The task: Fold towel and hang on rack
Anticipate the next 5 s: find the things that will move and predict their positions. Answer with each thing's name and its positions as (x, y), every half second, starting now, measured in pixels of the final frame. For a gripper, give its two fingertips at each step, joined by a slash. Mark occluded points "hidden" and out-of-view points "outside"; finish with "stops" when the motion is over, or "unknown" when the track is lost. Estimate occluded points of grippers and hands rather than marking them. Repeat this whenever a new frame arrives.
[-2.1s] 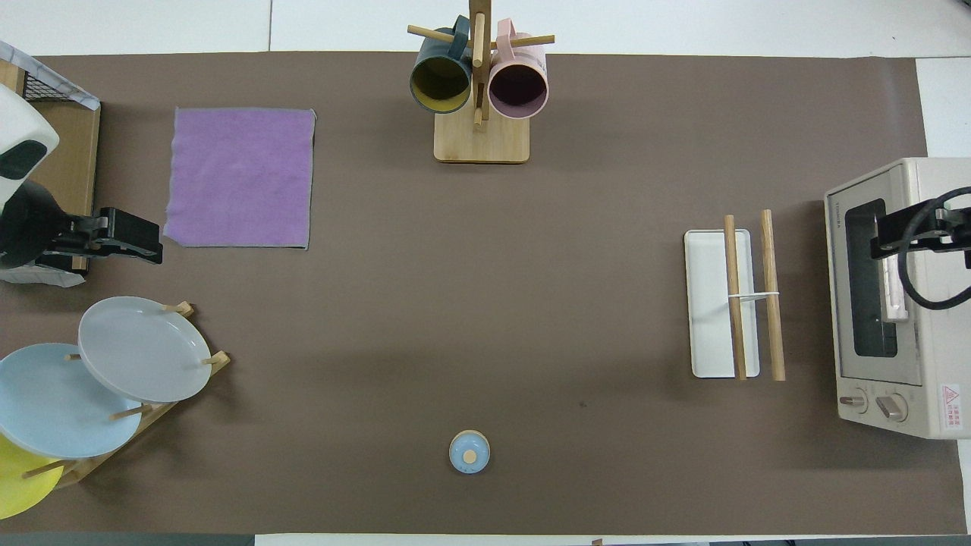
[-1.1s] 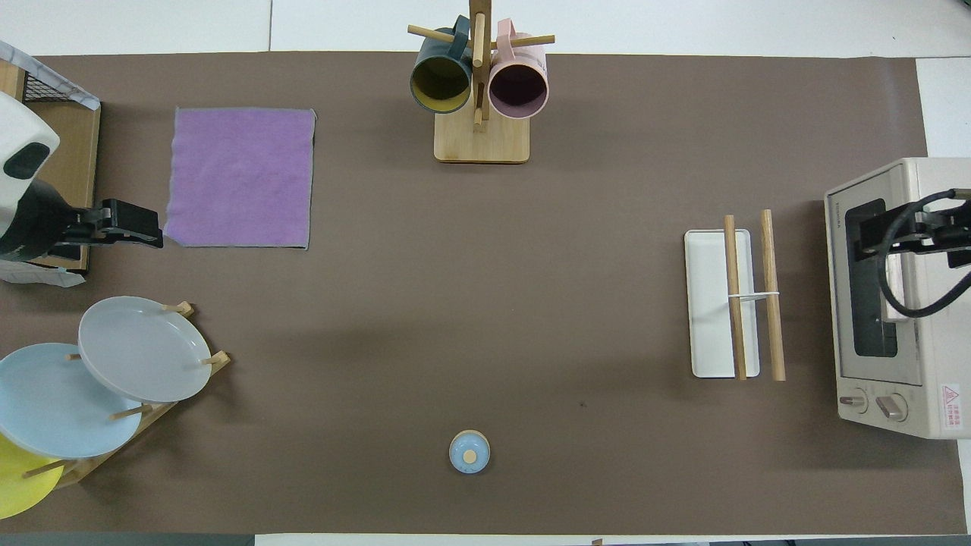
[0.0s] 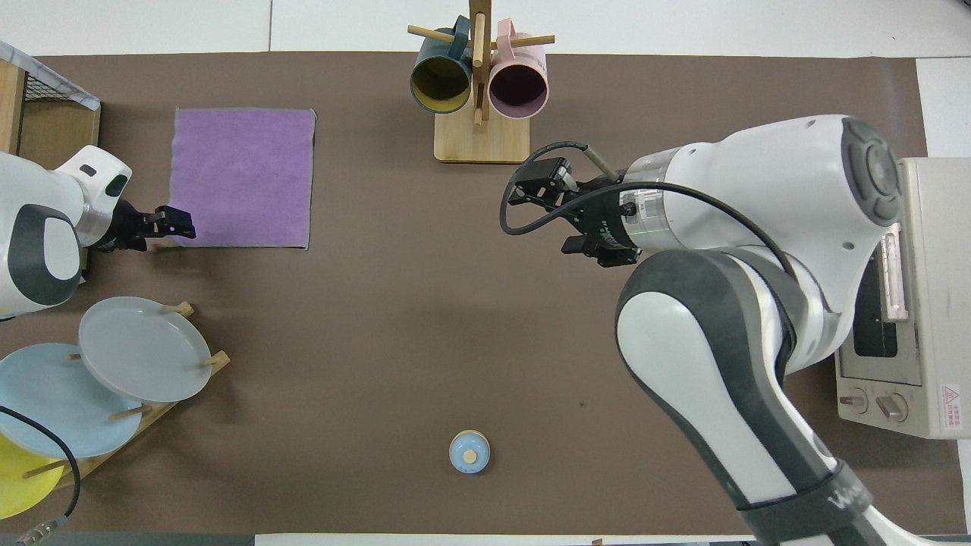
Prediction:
purple and grey towel: (241, 177) (241, 177) (241, 177) (241, 177) (263, 182) (303, 197) stops
robot's left gripper: (188, 231)/(143, 243) (183, 231)/(156, 242) (174, 233)/(168, 236) (171, 234)/(170, 234) (216, 202)/(215, 202) (317, 249)/(316, 249) (307, 237)/(270, 232) (281, 222)/(237, 223) (293, 221)/(258, 223) (289, 219)/(270, 220) (282, 218)/(281, 218)
robot's right gripper: (563, 242)/(515, 198) (546, 255)/(498, 211) (504, 266)/(464, 212) (491, 274)/(454, 220) (492, 274)/(454, 219) (493, 273)/(455, 218) (493, 272)/(456, 218) (492, 273)/(455, 217) (480, 273)/(445, 216) stops

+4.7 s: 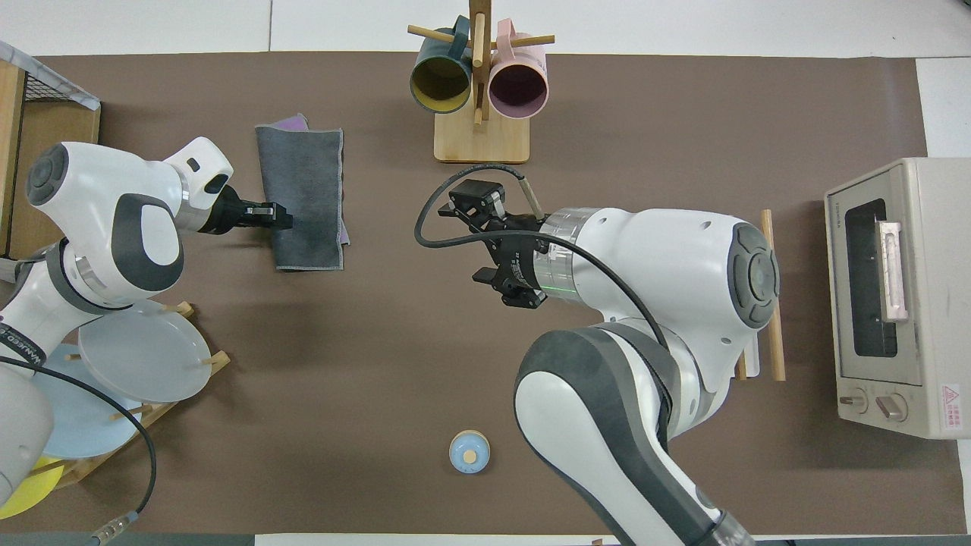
purple and grey towel: (303, 197) (302, 194) (309, 199) (316, 204) (323, 209) (324, 210) (324, 212) (324, 212) (323, 212) (322, 212) (345, 227)
robot's left gripper: (283, 220)/(280, 220) (280, 203)/(279, 203) (302, 184)/(301, 186) (302, 184)/(301, 186) (307, 185)/(306, 187) (308, 185)/(308, 187) (308, 185)/(308, 187) (311, 186)/(311, 187) (312, 186)/(311, 187) (312, 186)/(312, 187) (316, 167)/(310, 205)
robot's right gripper: (477, 270)/(446, 210) (476, 269)/(447, 208) (447, 264)/(435, 193) (405, 277)/(408, 202) (356, 307)/(363, 237) (337, 285)/(354, 212) (323, 265)/(342, 195) (336, 230)/(357, 163) (326, 205)/(335, 174) (327, 190)/(328, 186) (334, 195)/(334, 192)

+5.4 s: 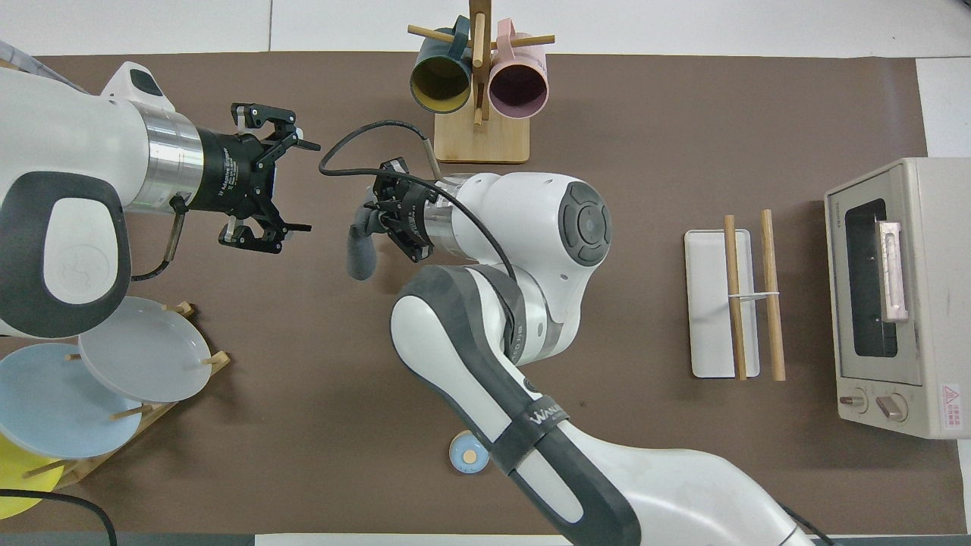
purple and grey towel: (364, 240) (540, 270) (690, 308) (725, 306) (739, 298) stops
robot's left gripper: (312, 148)/(300, 221) (311, 148)/(304, 222) (241, 133)/(233, 209) (207, 151)/(171, 212) (141, 203)/(63, 218) (134, 275)/(49, 277) (120, 253)/(38, 249) (117, 253)/(35, 250) (104, 255)/(21, 254) (91, 254)/(7, 255) (81, 255)/outside
robot's right gripper: (386, 210)/(385, 207) (551, 247)/(548, 246) (712, 282)/(709, 281) (781, 281)/(778, 281) (794, 274)/(790, 275) (804, 274)/(801, 275) (831, 272)/(791, 283) (842, 264)/(767, 279) (923, 254)/(836, 252) (965, 244)/(871, 238) outside/(887, 239)

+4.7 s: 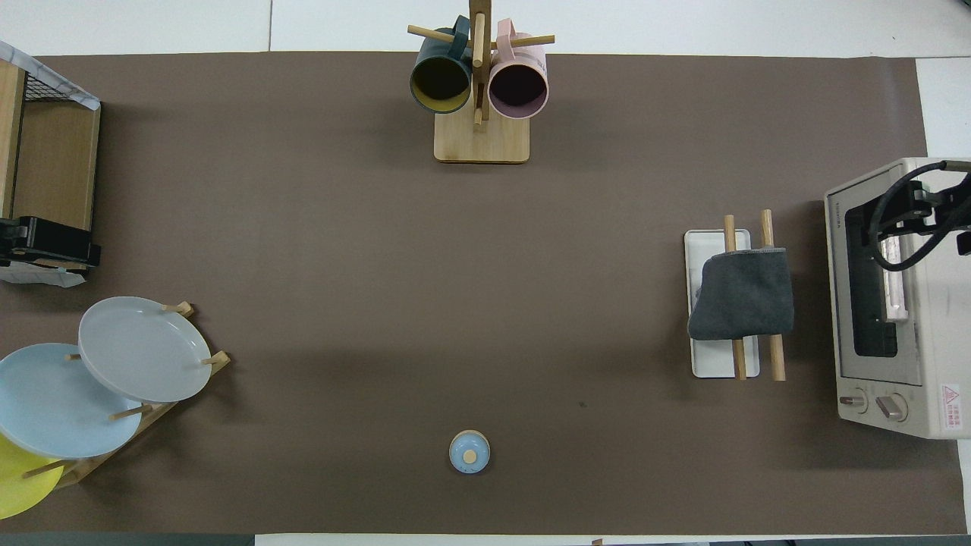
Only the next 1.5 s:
robot's left gripper: (90, 255)/(6, 255) (64, 258)/outside (61, 279)/outside (89, 290)/(4, 292)

